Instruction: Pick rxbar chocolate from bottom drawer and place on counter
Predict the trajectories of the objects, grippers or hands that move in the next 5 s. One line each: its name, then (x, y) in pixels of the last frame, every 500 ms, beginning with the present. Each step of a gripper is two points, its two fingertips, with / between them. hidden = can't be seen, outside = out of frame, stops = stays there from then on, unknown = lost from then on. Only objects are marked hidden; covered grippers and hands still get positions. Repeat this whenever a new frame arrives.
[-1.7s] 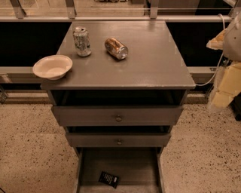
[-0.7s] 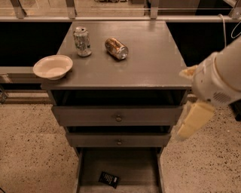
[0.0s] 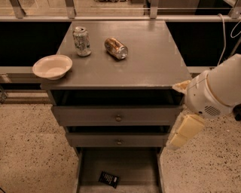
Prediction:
robot gripper: (173, 87)/(171, 148) (164, 105)/(158, 160) (156, 123)/(145, 172) (154, 129)/(145, 179) (137, 137)/(131, 187) (131, 143)/(126, 190) (124, 148)/(122, 191) (122, 149)/(119, 191) (119, 153)/(115, 191) (117, 156)/(112, 191) (114, 159)/(108, 191)

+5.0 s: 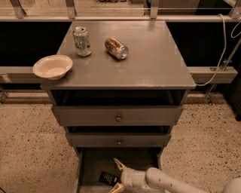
black rxbar chocolate bar: (109, 179) (109, 179) (109, 179) (109, 179) (109, 179) (109, 179) (109, 179) (109, 179) (109, 179) (110, 175) (114, 166)
robot gripper: (114, 159)/(108, 191) (112, 162)/(107, 191) (109, 166)/(105, 189) (106, 169)/(104, 188) (107, 170)/(105, 190) (110, 168)/(106, 188) (111, 169)/(107, 187) (111, 171)/(108, 186) (110, 173)/(108, 184) (111, 169)/(109, 180) (115, 161)/(113, 172)

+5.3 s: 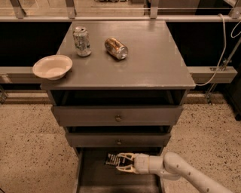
black rxbar chocolate bar: (116, 161) (119, 161) (122, 159) (126, 151) (133, 135) (138, 111) (139, 87) (143, 73) (149, 66) (152, 62) (150, 61)
robot gripper: (118, 155)/(117, 168) (120, 155)/(120, 169) (122, 152)/(123, 166) (126, 143)/(127, 158) (134, 127)/(135, 143) (137, 102)/(141, 119) (139, 77)/(143, 96) (144, 64)/(147, 80) (150, 59)/(151, 73) (154, 56)/(152, 67) (153, 55)/(151, 67)

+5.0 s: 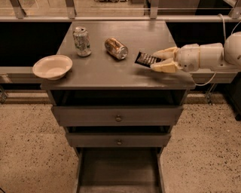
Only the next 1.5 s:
black rxbar chocolate bar: (150, 61) (150, 68) (150, 71) (150, 71)
robot gripper: (153, 55)/(151, 67) (158, 43)/(154, 74) (164, 34)/(157, 74) (168, 30)/(160, 71)

